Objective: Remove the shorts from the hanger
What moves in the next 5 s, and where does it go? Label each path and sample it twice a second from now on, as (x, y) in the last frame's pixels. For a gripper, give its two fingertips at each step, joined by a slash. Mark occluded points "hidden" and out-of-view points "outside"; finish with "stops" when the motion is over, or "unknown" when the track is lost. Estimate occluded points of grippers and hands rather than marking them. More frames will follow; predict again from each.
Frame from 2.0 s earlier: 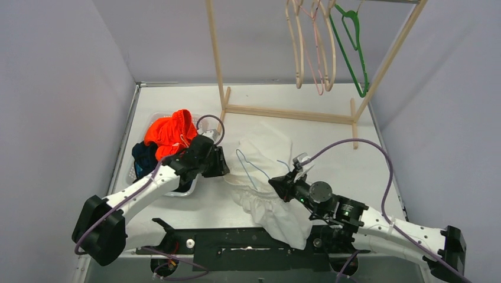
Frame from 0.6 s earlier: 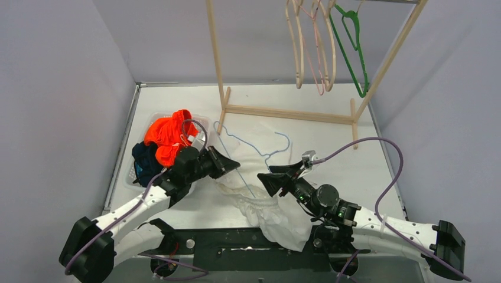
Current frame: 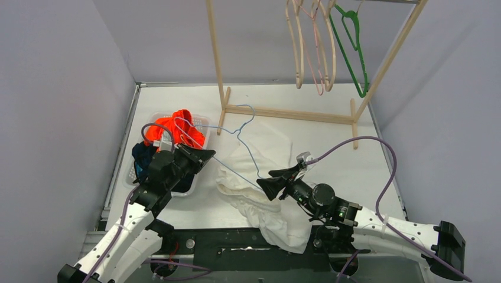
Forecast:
blue wire hanger: (227, 145) (221, 142) (223, 143) (225, 145) (245, 101) (256, 74) (267, 47) (275, 30) (277, 33) (278, 38) (279, 38)
robot's left gripper: (213, 151)/(213, 151) (207, 147)/(207, 147) (212, 150)/(212, 150) (213, 153)/(213, 147) (202, 150)/(210, 141) (202, 156)/(212, 147) (206, 156)/(216, 148) (212, 157)/(224, 150) (214, 158)/(226, 151) (225, 163)/(239, 159) (229, 177)/(244, 174)
robot's right gripper: (259, 178)/(268, 172) (258, 184)/(266, 177) (262, 183)/(264, 180) (263, 180)/(263, 180) (275, 148)/(275, 148) (276, 122)/(276, 122) (288, 85)/(288, 85) (283, 75)/(283, 75) (269, 97)/(289, 94) (279, 141)/(297, 139) (277, 174)/(291, 177)

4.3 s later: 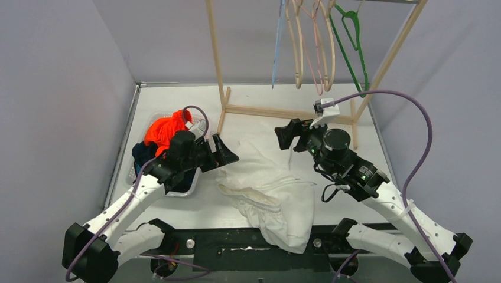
white shorts: (267, 188) (267, 188) (267, 188) (267, 188) (269, 189) (264, 187) (255, 184) (246, 181) (242, 176) (243, 181) (240, 178)
robot's left gripper: (223, 162)/(237, 157) (229, 168)/(243, 165) (231, 192)/(246, 188) (234, 207)/(246, 197) (229, 201)/(243, 192) (237, 202)/(247, 200) (237, 156)/(237, 156) (248, 174)/(248, 174) (234, 169)/(250, 175) (242, 183)/(257, 191) (245, 187)/(246, 187)
robot's right gripper: (277, 127)/(297, 124) (279, 164)/(295, 166) (262, 192)/(269, 194) (254, 204)/(257, 205) (271, 183)/(277, 185) (294, 176)/(301, 181) (293, 178)/(301, 183) (294, 178)/(302, 183) (295, 178)/(303, 183) stops

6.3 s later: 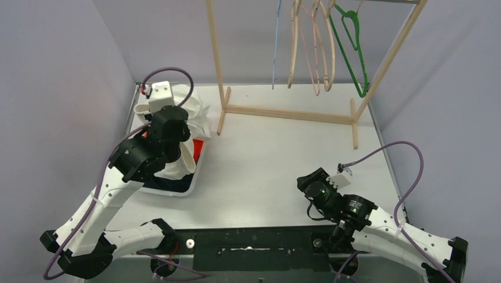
white shorts: (174, 129) (159, 132) (159, 144) (164, 142) (165, 142) (167, 124) (170, 134) (170, 138) (169, 138) (173, 154) (170, 154)
white plastic laundry basket: (168, 154) (168, 154) (170, 152) (175, 147) (176, 147) (176, 147) (176, 147) (176, 147) (176, 147) (183, 156) (178, 159)
orange garment: (175, 138) (175, 138) (178, 137) (186, 134) (188, 134) (188, 134) (189, 134) (189, 134) (189, 134) (198, 144) (194, 146)
dark navy garment: (161, 167) (161, 167) (164, 167) (171, 165) (173, 165) (173, 165) (173, 165) (173, 165) (173, 165) (178, 174) (176, 177)
robot's left gripper: (170, 119)/(171, 119) (153, 123)/(155, 123) (153, 147)/(154, 147) (170, 148)/(170, 148) (158, 144)/(160, 143) (161, 117)/(161, 117) (171, 148)/(176, 144) (143, 133)/(157, 124) (139, 94)/(156, 86) (185, 137)/(192, 135) (157, 124)/(177, 115)
robot's right gripper: (300, 179)/(307, 186) (299, 179)/(306, 186) (300, 179)/(308, 186) (302, 180)/(309, 187) (303, 179)/(311, 186) (305, 179)/(312, 186) (307, 181)/(314, 188) (313, 183)/(320, 190) (314, 182)/(321, 190) (311, 182)/(319, 190) (309, 169)/(322, 177)

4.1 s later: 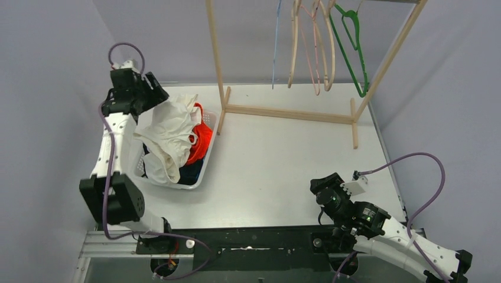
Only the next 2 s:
white shorts: (168, 138) (173, 155) (170, 154) stops
white plastic laundry basket: (176, 147) (183, 157) (178, 159) stops
orange garment: (189, 134) (198, 145) (193, 146) stops
dark navy garment: (173, 165) (178, 175) stops
robot's left gripper: (155, 102)/(167, 96) (180, 138)/(188, 135) (150, 119)/(171, 109) (134, 125)/(157, 114) (141, 134)/(163, 122)
robot's right gripper: (313, 181)/(320, 189) (312, 182)/(319, 190) (309, 165)/(325, 171) (324, 137)/(348, 144) (364, 129)/(390, 142)

